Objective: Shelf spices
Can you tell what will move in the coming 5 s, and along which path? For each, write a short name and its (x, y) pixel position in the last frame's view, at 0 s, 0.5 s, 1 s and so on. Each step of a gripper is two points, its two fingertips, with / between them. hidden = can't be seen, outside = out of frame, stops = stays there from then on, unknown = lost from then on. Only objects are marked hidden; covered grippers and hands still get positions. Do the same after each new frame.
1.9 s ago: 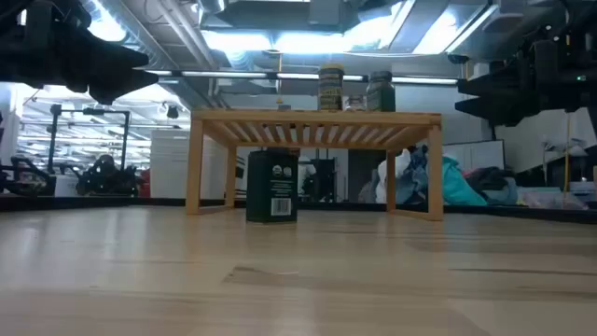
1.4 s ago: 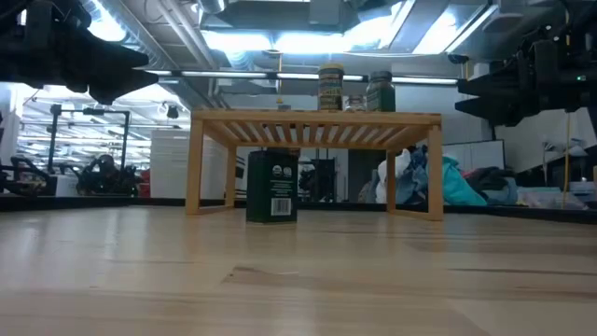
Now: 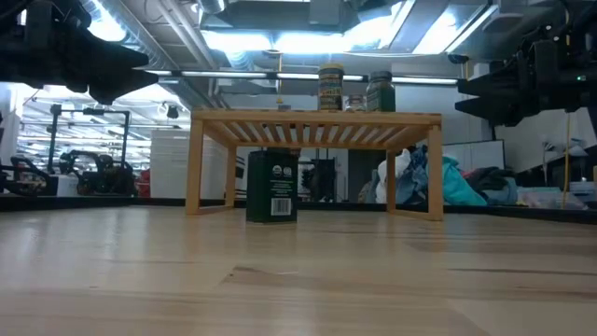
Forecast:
robot's left gripper: (159, 81)/(150, 65) (159, 81)/(150, 65) (159, 81)/(150, 65) (159, 81)/(150, 65) (159, 81)/(150, 65) (159, 80)/(154, 66) (161, 74)/(161, 56) (162, 83)/(162, 67) (161, 91)/(162, 75) stops
robot's right gripper: (457, 94)/(454, 110) (457, 94)/(454, 110) (457, 94)/(454, 110) (457, 94)/(454, 110) (457, 93)/(454, 109) (457, 66)/(456, 87) (453, 53)/(457, 74) (412, 57)/(423, 62) (389, 88)/(406, 96) (374, 89)/(389, 103) (372, 102)/(389, 112)

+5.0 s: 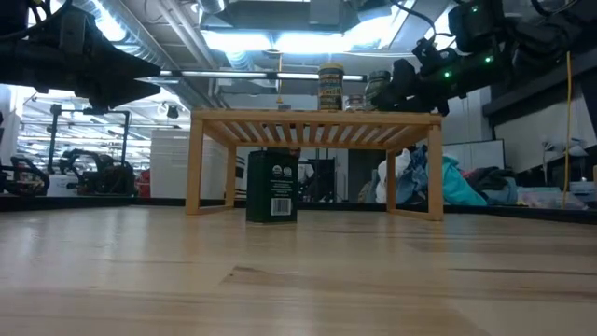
green oregano jar: (378, 96) (378, 97) (378, 97) (395, 88) (419, 70) (429, 52) (424, 57) (402, 97) (377, 133) (353, 170) (355, 174)
robot's left gripper: (161, 92)/(162, 75) (161, 92)/(162, 76) (161, 92)/(162, 76) (161, 92)/(162, 76) (161, 92)/(162, 76) (161, 92)/(162, 75) (161, 93)/(162, 75) (161, 93)/(162, 75) (162, 95)/(162, 77) (164, 111)/(164, 93) (163, 135)/(165, 120)
robot's right gripper: (372, 102)/(389, 112) (375, 105)/(385, 111) (375, 104)/(385, 110) (393, 91)/(402, 98) (421, 66)/(425, 79) (434, 41)/(431, 60) (438, 61)/(436, 76) (404, 95)/(404, 108) (378, 138)/(381, 148) (358, 176)/(363, 184) (358, 189)/(364, 194)

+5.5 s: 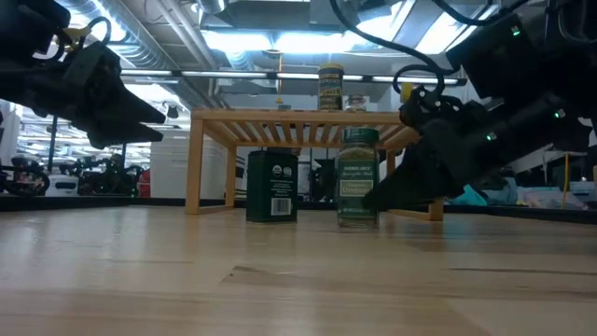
robot's left gripper: (163, 140)/(165, 124) (158, 157)/(161, 138) (165, 160)/(164, 138) (193, 107)/(189, 81) (195, 103)/(190, 77) (195, 102)/(190, 79) (195, 102)/(190, 79) (195, 103)/(190, 80) (194, 104)/(190, 80) (193, 110)/(188, 87) (177, 146)/(171, 134)
robot's right gripper: (365, 203)/(370, 206) (364, 200)/(370, 203) (362, 197)/(370, 200) (362, 146)/(366, 156) (379, 94)/(386, 101) (385, 69)/(396, 71) (378, 94)/(385, 100) (376, 87)/(382, 93) (369, 93)/(374, 98) (370, 101)/(374, 106) (371, 94)/(373, 101)

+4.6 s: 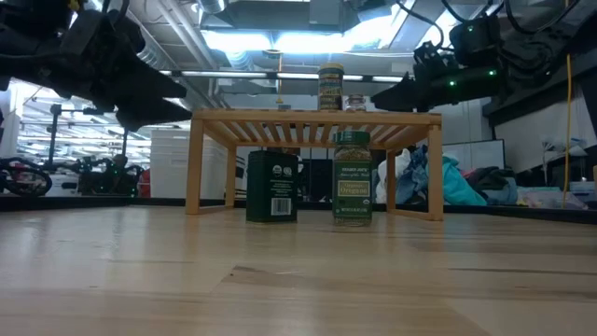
small orange-labelled glass jar: (354, 110) (354, 110) (354, 110) (354, 110) (356, 109) (372, 89) (387, 70) (419, 80) (450, 128) (454, 162) (440, 182)
robot's left gripper: (191, 116)/(186, 95) (170, 158)/(163, 150) (147, 187)/(136, 189) (146, 188)/(134, 191) (146, 188)/(134, 191) (149, 185)/(136, 190) (187, 145)/(187, 145) stops
robot's right gripper: (371, 99)/(374, 105) (369, 93)/(370, 100) (348, 106)/(349, 114) (345, 117)/(346, 123) (345, 118)/(346, 124) (357, 92)/(357, 100) (380, 70)/(376, 82) (418, 91)/(413, 104) (440, 135)/(435, 151) (444, 171)/(440, 182) (436, 195)/(433, 202)

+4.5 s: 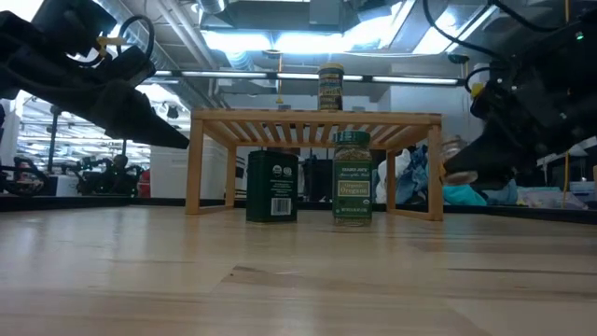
small orange-labelled glass jar: (455, 161) (441, 181) (426, 201) stops
robot's left gripper: (188, 145)/(189, 143) (188, 146)/(188, 144) (188, 146)/(188, 144) (188, 146)/(188, 144) (189, 146)/(188, 142) (191, 143)/(189, 137) (201, 120)/(198, 110) (217, 36)/(207, 17) (235, 54)/(236, 45) (248, 74)/(254, 63) (252, 69)/(257, 47)
robot's right gripper: (444, 170)/(441, 181) (437, 191)/(434, 199) (413, 221)/(412, 224) (404, 207)/(403, 209) (396, 181)/(395, 189) (392, 131)/(389, 144) (383, 62)/(383, 78) (349, 67)/(358, 74) (340, 91)/(349, 95) (350, 81)/(360, 86) (353, 89)/(361, 93)

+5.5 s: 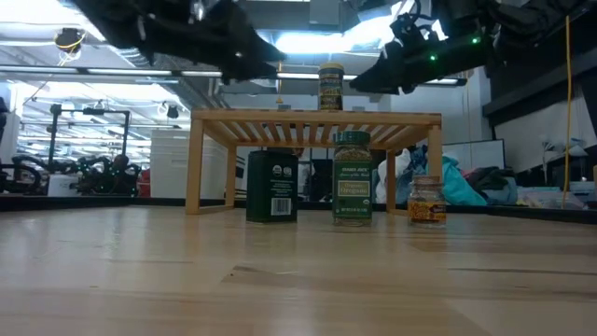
yellow-lidded spice canister: (330, 90) (330, 90) (330, 90) (330, 90) (331, 89) (333, 88) (333, 88) (301, 59) (257, 82) (214, 106) (170, 130)
robot's left gripper: (279, 72)/(288, 60) (303, 93)/(310, 84) (318, 92)/(323, 81) (328, 96)/(335, 86) (333, 95)/(339, 85) (336, 97)/(340, 89) (334, 95)/(338, 90) (305, 64)/(308, 57) (238, 41)/(240, 33) (180, 99)/(184, 92) (176, 136)/(179, 124)
robot's right gripper: (350, 84)/(357, 89) (351, 83)/(357, 89) (352, 84)/(358, 91) (352, 83)/(357, 91) (350, 89)/(355, 97) (348, 88)/(353, 97) stops

